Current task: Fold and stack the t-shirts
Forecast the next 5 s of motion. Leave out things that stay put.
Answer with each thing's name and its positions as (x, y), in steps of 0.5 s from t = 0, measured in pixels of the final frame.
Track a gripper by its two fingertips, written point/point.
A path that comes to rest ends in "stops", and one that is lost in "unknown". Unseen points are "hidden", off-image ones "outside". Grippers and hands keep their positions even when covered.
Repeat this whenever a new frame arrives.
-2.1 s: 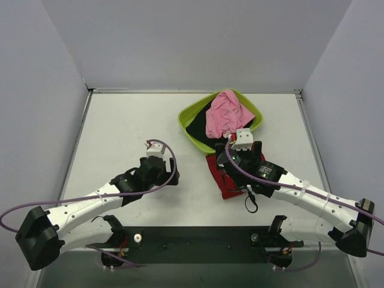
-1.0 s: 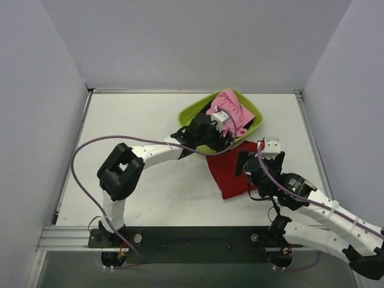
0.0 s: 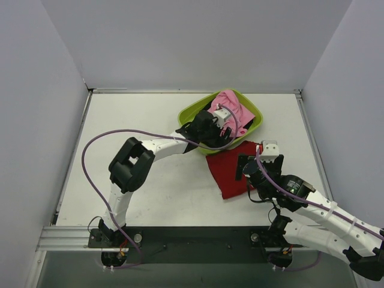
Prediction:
green plastic tub: (220, 122) (221, 122) (221, 122) (217, 120) (209, 115) (195, 112) (148, 112) (125, 114) (110, 108) (106, 106) (101, 106)
pink t-shirt: (227, 115) (228, 115) (228, 115) (224, 112) (216, 107) (201, 103) (151, 101) (126, 101) (107, 98) (104, 96) (101, 98)
black t-shirt: (215, 125) (215, 125) (215, 125) (211, 123) (204, 118) (190, 115) (147, 115) (126, 117) (112, 113) (107, 110) (102, 111)
left gripper: (213, 122)/(231, 130) (213, 124)/(230, 131) (222, 132)/(234, 137) (224, 135)/(231, 138) (217, 131)/(222, 133) (205, 126)/(209, 128) (168, 119)/(173, 120) (148, 115)/(153, 116) (135, 105)/(140, 106) (130, 102)/(135, 102) (114, 92)/(126, 91)
right gripper: (241, 155)/(281, 155) (240, 155)/(281, 155) (240, 156)/(280, 156) (240, 156)/(280, 156) (240, 157)/(280, 157) (239, 157)/(280, 157) (236, 157)/(276, 157) (234, 159)/(273, 158) (233, 160)/(271, 159) stops

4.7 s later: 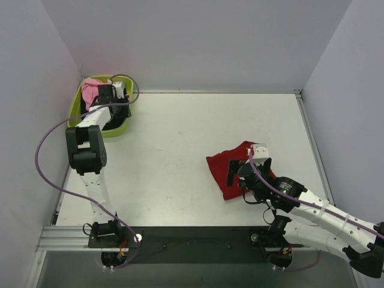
folded red t-shirt: (241, 169) (241, 169) (241, 169) (242, 167) (244, 156) (252, 139) (265, 125) (272, 116) (278, 113) (283, 112) (285, 113)
left gripper: (122, 99)/(129, 98) (107, 86)/(123, 84) (110, 88)/(132, 86) (132, 112)/(153, 112) (136, 131)/(158, 131) (146, 142)/(166, 142) (147, 148)/(167, 148) (146, 151)/(166, 151) (146, 152)/(166, 152) (146, 152)/(166, 152) (134, 139)/(157, 139)
right gripper: (232, 161)/(269, 159) (230, 163)/(268, 160) (223, 170)/(259, 164) (218, 172)/(249, 166) (225, 154)/(252, 157) (234, 134)/(260, 142) (248, 119)/(272, 129) (256, 112)/(279, 121) (263, 109)/(285, 119) (270, 108)/(291, 119) (250, 105)/(278, 113)

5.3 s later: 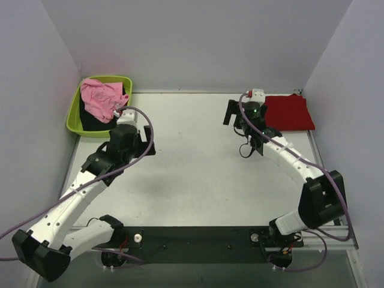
pink t-shirt: (103, 100) (103, 100) (104, 101) (105, 101) (106, 101) (107, 99) (108, 86) (119, 112) stops
left gripper: (122, 126)/(148, 126) (99, 93)/(121, 91) (92, 89)/(111, 83) (93, 85)/(109, 79) (105, 99)/(110, 97) (101, 91)/(105, 89) (98, 79)/(102, 77) (102, 92)/(108, 90) (91, 84)/(103, 76) (100, 94)/(108, 89) (110, 104)/(114, 103)
right gripper: (230, 102)/(264, 107) (204, 155)/(232, 152) (199, 177)/(225, 170) (194, 184)/(218, 176) (191, 180)/(215, 175) (188, 181)/(212, 174) (191, 184)/(215, 176) (191, 190)/(215, 181) (188, 192)/(212, 183) stops

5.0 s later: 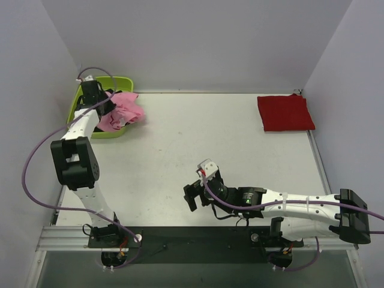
pink t-shirt: (119, 112) (150, 134) (182, 157) (202, 174) (204, 183) (206, 187) (208, 188) (208, 187) (208, 184) (207, 179) (211, 177)
left gripper: (109, 103)/(113, 101) (138, 128)/(142, 128) (168, 153)/(171, 154) (176, 166)/(185, 171) (150, 162)/(171, 171) (137, 162)/(162, 172) (133, 165)/(157, 175) (133, 165)/(156, 175) (133, 165)/(155, 176) (133, 165)/(156, 176) (137, 165)/(158, 176)
right gripper: (186, 191)/(210, 182) (196, 184)/(226, 173) (206, 177)/(241, 165) (209, 174)/(247, 162) (203, 179)/(237, 169) (202, 191)/(235, 181) (206, 206)/(239, 197) (201, 201)/(228, 195) (199, 192)/(216, 192) (196, 187)/(203, 187) (209, 177)/(214, 176)

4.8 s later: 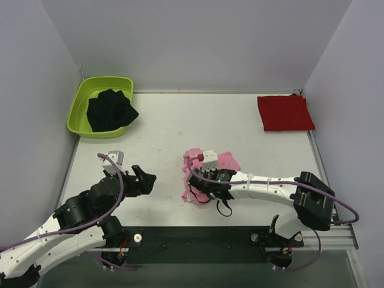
pink t-shirt: (206, 175) (222, 180) (239, 185) (239, 189) (239, 191) (239, 191) (237, 189) (234, 187) stops
left gripper: (134, 166)/(156, 176) (143, 163)/(164, 175) (152, 160)/(171, 174) (171, 158)/(187, 162) (185, 161)/(198, 159) (188, 171)/(200, 173) (189, 176)/(199, 183) (189, 177)/(198, 185) (189, 177)/(198, 185) (206, 178)/(216, 184) (228, 177)/(240, 183)
right gripper: (194, 179)/(199, 179) (240, 173)/(245, 171) (287, 166)/(290, 163) (239, 161)/(260, 158) (206, 163)/(236, 159) (205, 168)/(220, 165) (202, 166)/(208, 165) (214, 161)/(229, 161) (241, 156)/(273, 156) (254, 156)/(289, 159) (260, 159)/(294, 164)

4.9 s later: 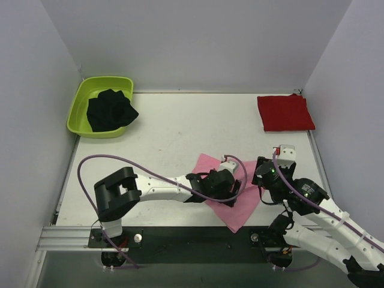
pink t-shirt: (232, 188) (232, 188) (232, 188) (232, 188) (232, 188) (232, 188) (232, 188) (232, 188) (232, 188) (229, 187) (212, 171)
left gripper: (227, 178)/(239, 183) (229, 171)/(248, 187) (230, 175)/(251, 196) (236, 186)/(254, 210) (238, 184)/(254, 209) (239, 180)/(255, 205) (237, 177)/(254, 202) (238, 182)/(253, 201) (238, 184)/(248, 195) (231, 169)/(237, 174) (188, 121)/(192, 122)
right gripper: (260, 158)/(294, 163) (261, 161)/(295, 166) (261, 164)/(295, 168) (267, 158)/(304, 163) (278, 149)/(316, 160) (279, 148)/(318, 160) (278, 148)/(317, 159) (276, 148)/(315, 159) (276, 148)/(315, 159) (275, 149)/(314, 160) (273, 148)/(311, 158)

